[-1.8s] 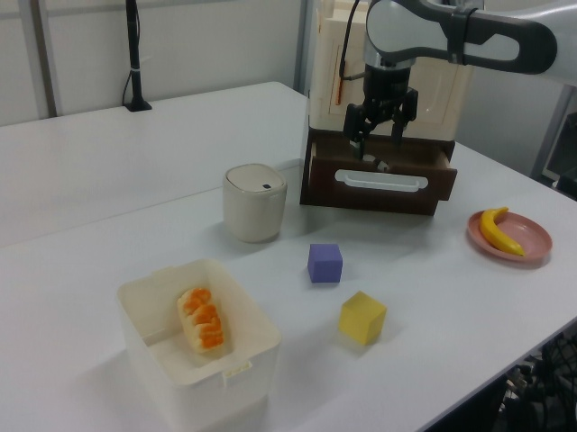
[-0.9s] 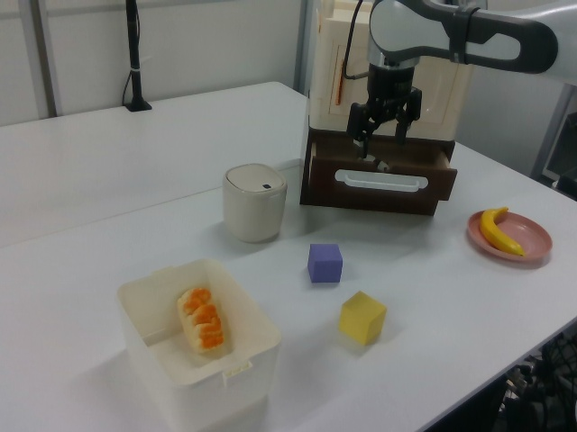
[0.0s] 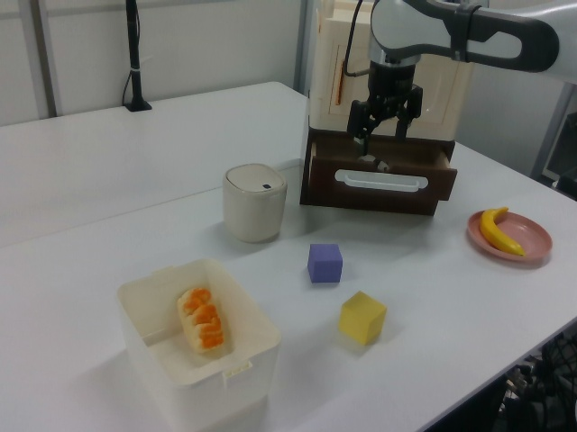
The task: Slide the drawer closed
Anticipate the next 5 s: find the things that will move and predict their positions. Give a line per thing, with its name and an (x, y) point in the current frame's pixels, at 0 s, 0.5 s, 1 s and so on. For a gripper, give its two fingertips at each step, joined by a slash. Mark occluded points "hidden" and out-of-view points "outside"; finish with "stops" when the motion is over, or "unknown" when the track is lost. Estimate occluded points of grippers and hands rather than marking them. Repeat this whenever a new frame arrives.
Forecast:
black robot gripper: (364, 156)/(401, 147) (366, 155)/(403, 146) (368, 156)/(405, 146) (371, 159)/(406, 149) (381, 158)/(403, 152) (392, 155)/(395, 154) (385, 161)/(389, 161) (385, 182)/(389, 182) (384, 197)/(387, 197) (380, 201)/(383, 201) (376, 199)/(379, 199)

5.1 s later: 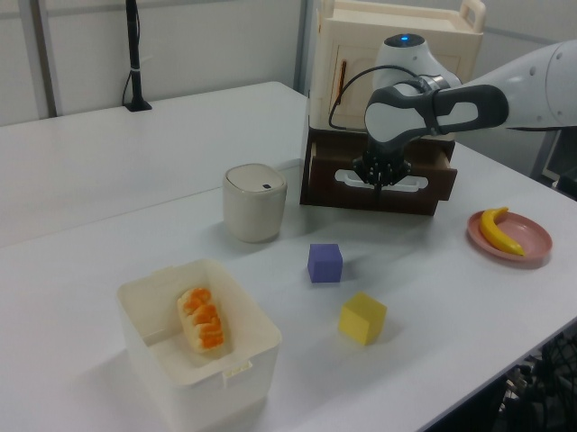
dark brown drawer with white handle: (381, 170) (381, 166) (381, 162) (380, 159) (379, 156) stops
black robot gripper: (375, 199)/(379, 199) (374, 192)/(378, 192) (375, 185)/(379, 185) (379, 183)/(383, 183) (383, 182)/(386, 182) (383, 179)/(387, 179) (383, 177)/(387, 177) (383, 175)/(387, 175) (374, 175)/(395, 176) (361, 176)/(394, 176) (343, 188)/(383, 176)

